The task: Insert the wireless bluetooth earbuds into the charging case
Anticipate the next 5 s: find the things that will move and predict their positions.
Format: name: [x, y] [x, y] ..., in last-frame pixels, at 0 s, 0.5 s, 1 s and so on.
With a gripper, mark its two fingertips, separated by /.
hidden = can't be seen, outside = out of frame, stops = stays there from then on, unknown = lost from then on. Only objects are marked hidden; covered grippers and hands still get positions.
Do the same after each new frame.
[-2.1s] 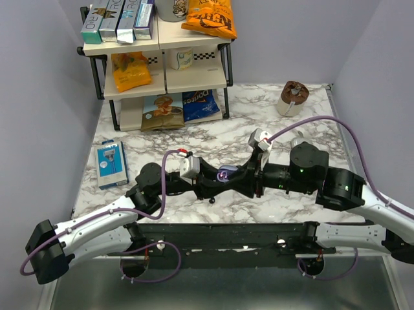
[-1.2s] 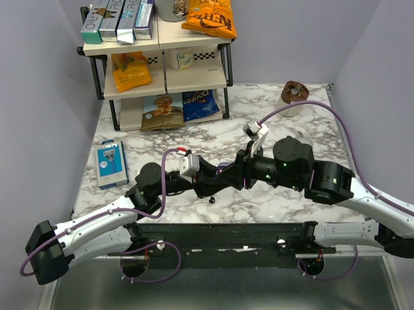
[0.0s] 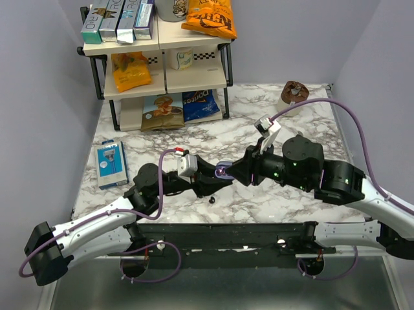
purple charging case: [224, 170] [224, 171] [225, 174] [226, 177] [228, 179] [230, 181] [232, 176] [234, 170] [235, 165] [235, 162] [235, 161]
purple earbud: [221, 171] [220, 172] [220, 175] [221, 177] [223, 179] [225, 179] [228, 172] [232, 166] [234, 160] stops
robot's left gripper: [232, 174]/[233, 182] [232, 176]/[233, 184] [233, 180]/[233, 188] [234, 182]/[234, 190] [236, 186]/[236, 194] [236, 186]/[236, 194] [237, 188]/[237, 196] [238, 177]/[239, 185] [240, 167]/[242, 174] [240, 166]/[242, 173] [241, 164]/[243, 171]
robot's right gripper: [226, 169]/[232, 164] [221, 174]/[227, 169] [223, 177]/[228, 172] [225, 176]/[228, 173] [226, 175]/[226, 175] [231, 173]/[231, 173] [238, 171]/[238, 171] [241, 165]/[241, 165] [239, 158]/[239, 158] [236, 159]/[236, 159] [235, 160]/[235, 160]

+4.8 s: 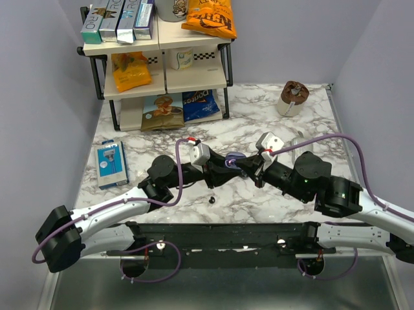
purple charging case: [235, 161] [235, 161] [235, 160] [234, 160] [233, 160] [232, 161] [230, 163] [230, 163] [230, 161] [230, 166] [230, 169]
purple earbud: [232, 162] [231, 162] [231, 163] [230, 162] [229, 163] [228, 164] [226, 165] [225, 166] [225, 165] [225, 169] [225, 173]
robot's left gripper: [240, 164]/[242, 171] [241, 164]/[243, 171] [241, 164]/[242, 171] [241, 163]/[242, 170] [239, 164]/[241, 171] [238, 164]/[240, 172] [237, 166]/[239, 173] [237, 165]/[239, 173] [236, 164]/[238, 171] [237, 169]/[238, 177] [237, 173]/[238, 181]
robot's right gripper: [235, 160]/[235, 160] [235, 161]/[235, 161] [233, 163]/[233, 163] [232, 162]/[232, 162] [232, 163]/[232, 163] [229, 162]/[229, 162] [227, 162]/[227, 162] [229, 163]/[229, 163] [230, 171]/[236, 160] [234, 151]/[244, 142] [238, 152]/[248, 143]

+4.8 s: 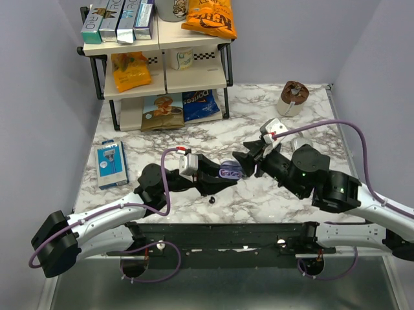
purple charging case: [230, 170] [230, 169] [230, 168] [230, 169] [230, 171] [230, 173] [229, 172] [227, 163] [224, 150] [219, 144] [213, 148]
robot's left gripper: [237, 173]/[238, 181] [237, 172]/[238, 180] [237, 171]/[238, 179] [237, 171]/[238, 179] [236, 175]/[236, 183] [236, 175]/[236, 183] [235, 173]/[236, 181] [233, 169]/[235, 177] [226, 153]/[230, 158] [222, 150]/[226, 150] [214, 152]/[218, 151]
robot's right gripper: [233, 152]/[243, 143] [230, 161]/[237, 151] [224, 165]/[230, 156] [233, 159]/[241, 149] [229, 154]/[232, 152] [228, 158]/[231, 155] [226, 160]/[229, 157] [225, 163]/[227, 161] [242, 156]/[251, 149] [242, 161]/[251, 155] [242, 162]/[251, 156]

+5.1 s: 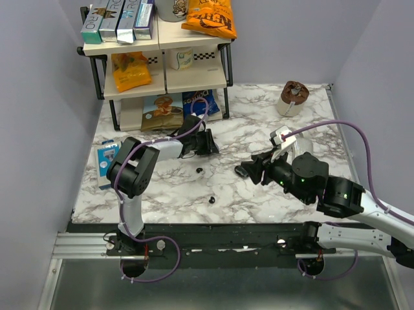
purple charging case: [212, 149] [208, 150] [206, 151] [204, 152] hidden hidden hidden [204, 152] hidden hidden hidden
black charging case: [242, 171] [242, 171] [242, 171] [242, 171] [242, 171] hidden hidden hidden hidden hidden [221, 163]
robot's left gripper: [214, 152]/[218, 151] [206, 153]/[214, 151] [192, 147]/[201, 146] [201, 156]/[220, 157] [225, 161]/[244, 167] [230, 165]/[246, 175] [234, 169]/[249, 179] [234, 169]/[249, 180] [236, 169]/[248, 178] [229, 166]/[242, 173] [216, 160]/[228, 171]
robot's right gripper: [242, 162]/[251, 156] [241, 163]/[251, 157] [243, 164]/[253, 158] [250, 163]/[268, 155] [252, 161]/[270, 154] [254, 161]/[272, 153] [252, 161]/[270, 154] [253, 161]/[271, 153] [253, 162]/[271, 154] [259, 138]/[278, 132] [258, 133]/[278, 130]

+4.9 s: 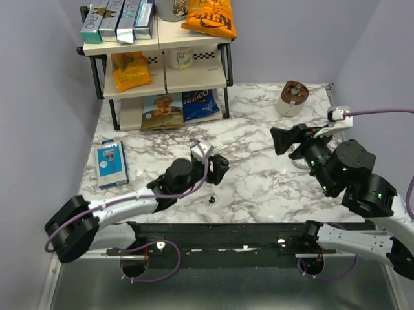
black charging case: [221, 162] [219, 166] [218, 171] [216, 174] [216, 174] [215, 173] [215, 173] [214, 172] [209, 170] [206, 170] [202, 169]
robot's left gripper: [217, 158]/[230, 167] [213, 163]/[223, 179] [214, 165]/[224, 181] [215, 167]/[224, 184] [214, 167]/[224, 184] [214, 167]/[224, 184] [213, 167]/[223, 183] [210, 166]/[221, 182] [187, 158]/[202, 170] [194, 163]/[208, 175] [199, 164]/[212, 178]
robot's right gripper: [270, 128]/[290, 127] [221, 165]/[237, 153] [213, 175]/[227, 163] [214, 174]/[227, 162] [215, 172]/[228, 161] [216, 171]/[230, 160] [217, 169]/[232, 158] [222, 166]/[237, 155] [220, 180]/[234, 170] [207, 161]/[221, 151] [203, 164]/[214, 155]

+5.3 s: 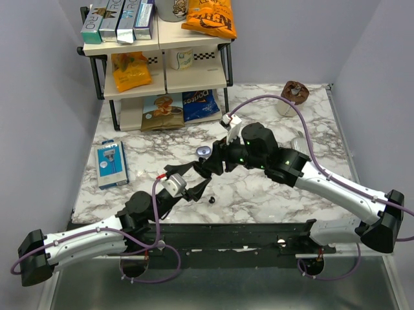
black charging case: [202, 169] [203, 169] [213, 170] [225, 171] [231, 175] [227, 176] [225, 177] [217, 174] [206, 169] [196, 164] [190, 162]
robot's left gripper: [198, 163]/[212, 177] [199, 163]/[212, 177] [199, 158]/[217, 176] [206, 159]/[220, 179] [223, 169]/[225, 187] [227, 174]/[225, 188] [227, 176]/[225, 187] [226, 178]/[225, 183] [220, 176]/[220, 181] [195, 165]/[198, 169] [191, 165]/[195, 168]
robot's right gripper: [202, 165]/[212, 158] [206, 163]/[208, 162] [213, 160]/[215, 158] [223, 160]/[225, 157] [233, 169]/[233, 167] [227, 171]/[228, 168] [226, 171]/[227, 168] [226, 171]/[227, 169] [228, 167]/[238, 149] [227, 175]/[238, 167] [217, 197]/[225, 190]

